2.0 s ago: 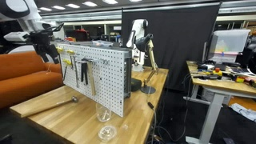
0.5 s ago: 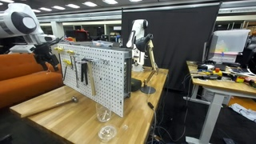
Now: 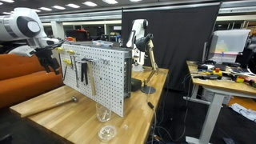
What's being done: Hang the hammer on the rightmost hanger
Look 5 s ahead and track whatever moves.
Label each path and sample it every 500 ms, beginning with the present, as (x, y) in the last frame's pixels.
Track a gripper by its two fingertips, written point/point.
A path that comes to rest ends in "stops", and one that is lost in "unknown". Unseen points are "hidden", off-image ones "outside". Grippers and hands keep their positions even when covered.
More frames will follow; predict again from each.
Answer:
wooden-handled hammer: (50, 107) (50, 107) (50, 107) (50, 107) (50, 107) (50, 107) (50, 107) (50, 107) (50, 107) (48, 102) (45, 91)
gripper: (58, 74)/(50, 72) (60, 83)/(54, 80) (60, 82)/(54, 79) (63, 90)/(58, 87) (66, 95)/(62, 92) (64, 99)/(61, 96) (66, 101)/(62, 97) (67, 104)/(63, 100) (66, 103)/(65, 102) (66, 99)/(65, 98) (59, 85)/(58, 84)

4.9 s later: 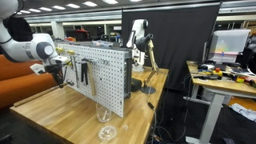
wooden-handled hammer: (44, 93) (48, 87) (52, 80) (56, 83) (50, 86) (47, 88) (44, 90) (55, 86) (66, 81) (68, 83) (68, 82)
gripper: (62, 87)/(61, 86) (58, 81)/(56, 80) (68, 69)/(67, 68) (71, 70)/(70, 70) (66, 73)/(66, 73) (61, 72)/(61, 72) (62, 74)/(61, 74) (67, 74)/(67, 74) (81, 65)/(80, 65) stops

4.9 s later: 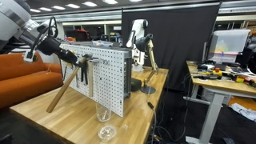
wooden-handled hammer: (68, 83) (70, 80) (73, 77) (76, 75) (80, 75) (84, 74) (82, 72) (83, 69) (87, 66) (92, 70) (97, 75)
gripper: (81, 66)/(79, 66) (81, 65)/(80, 65) (84, 62)/(83, 62) (86, 60)/(85, 60) (87, 59)/(86, 59) (94, 58)/(92, 58) (92, 57)/(90, 57) (92, 55)/(90, 54) (95, 53)/(93, 53) (99, 56)/(97, 56) (100, 56)/(97, 56)

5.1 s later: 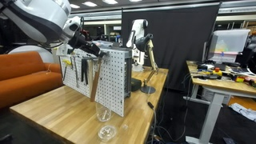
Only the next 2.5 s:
gripper: (101, 56)/(97, 56) (102, 56)/(97, 56) (102, 56)/(95, 57) (96, 56)/(88, 57) (92, 56)/(83, 56) (90, 55)/(81, 54)

